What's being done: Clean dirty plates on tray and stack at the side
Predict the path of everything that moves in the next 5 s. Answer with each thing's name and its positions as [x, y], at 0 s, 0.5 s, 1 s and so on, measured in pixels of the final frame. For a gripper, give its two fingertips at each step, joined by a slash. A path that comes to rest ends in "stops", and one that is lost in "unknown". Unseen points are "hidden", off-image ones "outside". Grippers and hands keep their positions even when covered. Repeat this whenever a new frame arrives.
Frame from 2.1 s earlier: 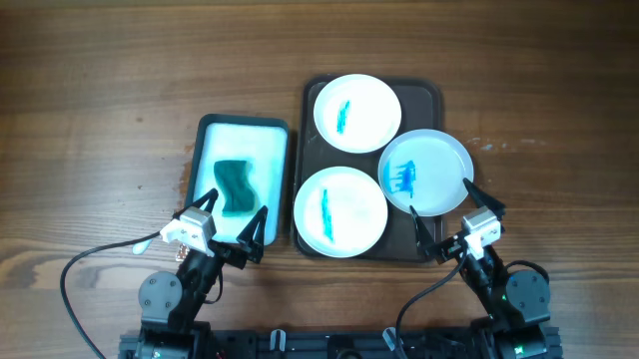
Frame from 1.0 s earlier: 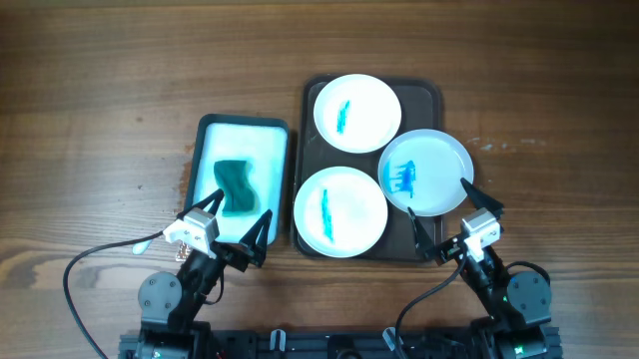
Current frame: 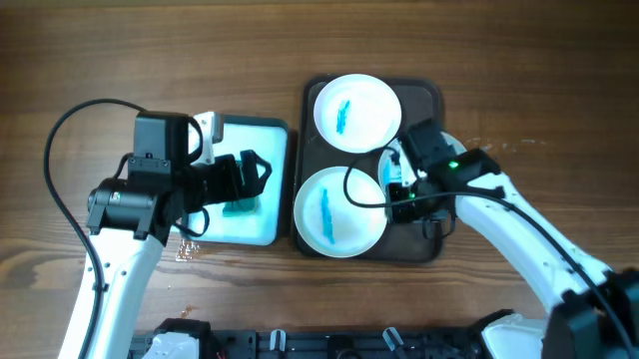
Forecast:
white plate: [340, 211] [340, 211] [343, 211] [346, 211] [347, 209] [348, 208] [350, 206] [352, 202] stops
pale blue plate: [425, 173] [425, 173] [428, 171] [430, 169] [431, 168] [432, 167] [434, 165] [437, 164] [440, 162] stops
green sponge: [235, 187] [235, 187] [235, 187] [236, 188] [239, 190] [242, 192] [258, 178] [284, 154] [330, 179] [360, 201] [350, 199]
robot's left gripper: [223, 177]/[269, 168] [219, 179]/[265, 170] [218, 178]/[265, 169] [225, 198]/[245, 187] [221, 183]/[247, 173] [226, 185]/[249, 176] [240, 176]/[240, 176] [275, 149]/[275, 149] [328, 196]/[328, 196] [374, 213]/[374, 213] [322, 204]/[323, 204]
robot's right gripper: [387, 213]/[404, 212] [390, 230]/[407, 229] [381, 222]/[395, 221] [392, 206]/[392, 206] [392, 206]/[392, 206] [392, 206]/[393, 206] [394, 205]/[395, 205] stops

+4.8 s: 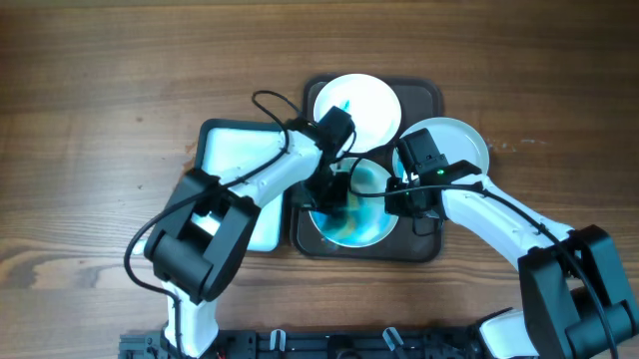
white plate: [352, 202] [355, 196] [352, 200] [351, 197] [271, 157] [242, 136] [245, 130] [246, 130] [256, 130] [386, 106] [494, 134]
green sponge: [336, 207] [371, 187] [327, 195] [235, 177] [239, 191] [241, 196] stops
robot's left gripper: [332, 212]/[333, 212] [376, 191]/[376, 191] [321, 196]/[322, 196] [233, 172]/[233, 172] [155, 158]/[198, 128] [146, 161]/[190, 131] stops
robot's right gripper: [398, 203]/[398, 203] [399, 203]/[400, 203] [397, 203]/[398, 203] [395, 197]/[395, 197] [323, 111]/[324, 111] [261, 115]/[261, 115] [265, 113]/[265, 113] [263, 112]/[263, 112] [263, 112]/[263, 112] [348, 112]/[348, 112] [597, 186]/[597, 187]

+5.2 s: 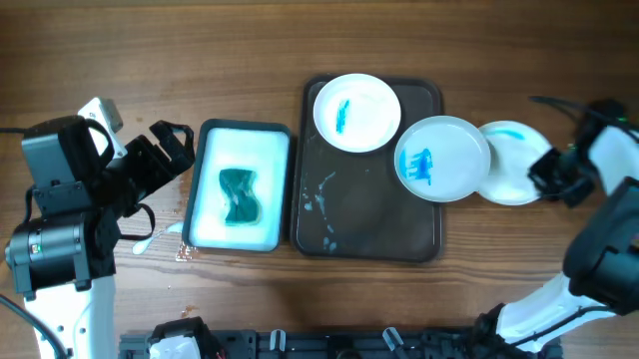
white plate: [510, 163] [501, 163] [495, 164] stops
pale blue plate: [442, 159] [439, 158] [427, 163] [401, 175] [376, 188] [360, 195] [360, 195] [346, 194] [345, 193] [360, 194] [357, 193]
green sponge: [241, 196] [241, 196] [241, 197] [241, 199] [241, 200] [244, 189] [307, 174] [330, 186] [339, 198] [373, 200] [339, 200]
robot's left gripper: [145, 161]/[189, 131] [145, 161]/[189, 131] [145, 161]/[189, 131] [203, 189]/[248, 168] [240, 205]/[250, 201] [237, 197]/[237, 197] [268, 160]/[268, 160] [341, 192]/[341, 192] [348, 181]/[348, 181] [388, 196]/[388, 196] [327, 180]/[327, 180]
robot's right gripper: [543, 196]/[543, 196] [475, 140]/[496, 148] [486, 150]/[487, 151] [403, 192]/[404, 192] [404, 194]/[404, 194] [404, 196]/[405, 196] [403, 193]/[403, 193] [405, 195]/[405, 195] [395, 187]/[407, 188] [406, 191]/[406, 191] [400, 194]/[400, 194]

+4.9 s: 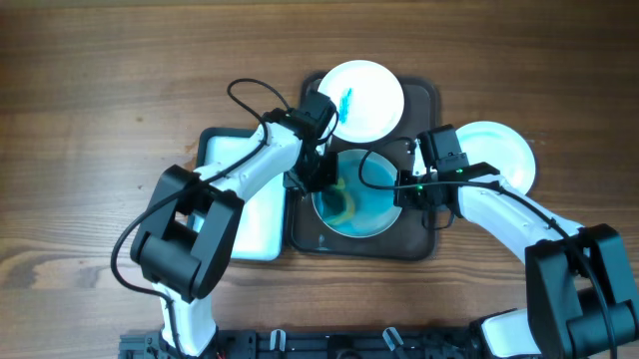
pale blue plate: [357, 193] [357, 193] [360, 190] [365, 185] [293, 158] [254, 149] [253, 151] [307, 153] [396, 158] [486, 163] [488, 163]
white plate: [360, 101] [360, 101] [360, 101] [360, 101] [360, 101] [360, 101] [360, 101] [360, 101] [360, 101] [360, 101] [360, 114]
green sponge: [336, 199] [350, 204] [316, 204] [251, 199] [238, 198] stops
robot's left gripper: [327, 189]/[327, 189] [381, 190]/[381, 190] [321, 157]/[321, 157] [211, 180]/[249, 165] [171, 147]/[210, 122] stops
robot's right gripper: [401, 194]/[401, 194] [400, 195]/[401, 195] [400, 195]/[401, 195] [411, 201]/[411, 201] [301, 123]/[301, 122] [281, 130]/[281, 130] [280, 129]/[281, 129] [281, 129]/[281, 128] [328, 121]/[329, 121] [529, 165]/[537, 171] [398, 78]/[423, 75]

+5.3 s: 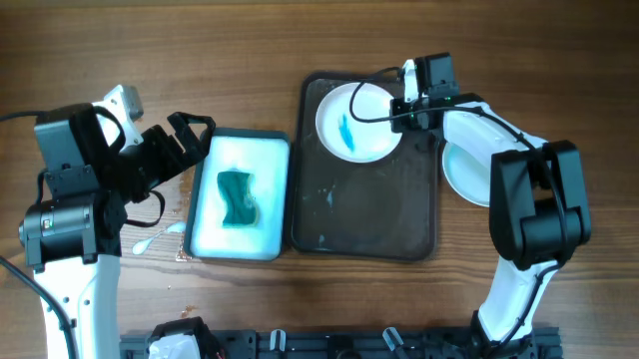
white plate: [359, 122] [364, 179] [364, 191] [368, 191] [371, 190] [369, 187] [368, 186] [368, 188] [360, 175] [299, 143] [264, 126]
green sponge: [238, 198] [238, 198] [240, 202] [275, 182] [327, 164] [354, 186] [347, 190] [329, 181] [262, 188] [234, 202] [234, 202]
robot's left gripper: [172, 147]/[211, 123] [189, 184]/[233, 159] [244, 198]/[244, 197] [239, 206]/[240, 206] [338, 158]/[338, 158] [334, 185]/[334, 185] [396, 190]/[396, 190] [333, 191]/[333, 191] [237, 197]/[243, 195] [167, 169]/[205, 137] [144, 188]/[185, 153]
robot's right gripper: [399, 115]/[399, 115] [410, 177]/[410, 177] [410, 185]/[425, 187] [413, 190]/[432, 195] [412, 190]/[413, 190] [409, 191]/[409, 191] [411, 190]/[411, 190] [409, 192]/[410, 192] [416, 200]/[417, 200] [303, 117]/[303, 116] [288, 107]/[288, 107]

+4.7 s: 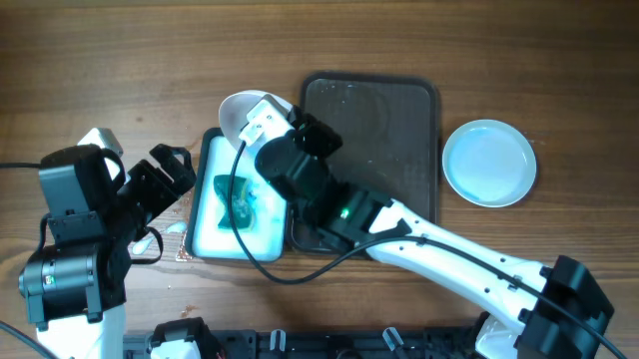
white plate: [263, 129] [265, 124] [275, 142] [415, 140] [495, 149] [489, 162] stops
robot's left gripper: [144, 188]/[186, 153] [145, 188]/[186, 152] [147, 187]/[188, 152] [147, 188]/[188, 152] [147, 188]/[188, 152] [147, 188]/[188, 152] [147, 188]/[188, 152] [147, 188]/[188, 152] [146, 160]/[191, 136] [182, 194]/[225, 190] [186, 192]/[228, 189]
robot's right gripper: [295, 107]/[295, 107] [287, 106]/[288, 106] [290, 114]/[290, 114] [488, 103]/[488, 103] [501, 151]/[520, 168] [414, 187]/[452, 179] [432, 199]/[486, 179] [427, 196]/[478, 180] stops

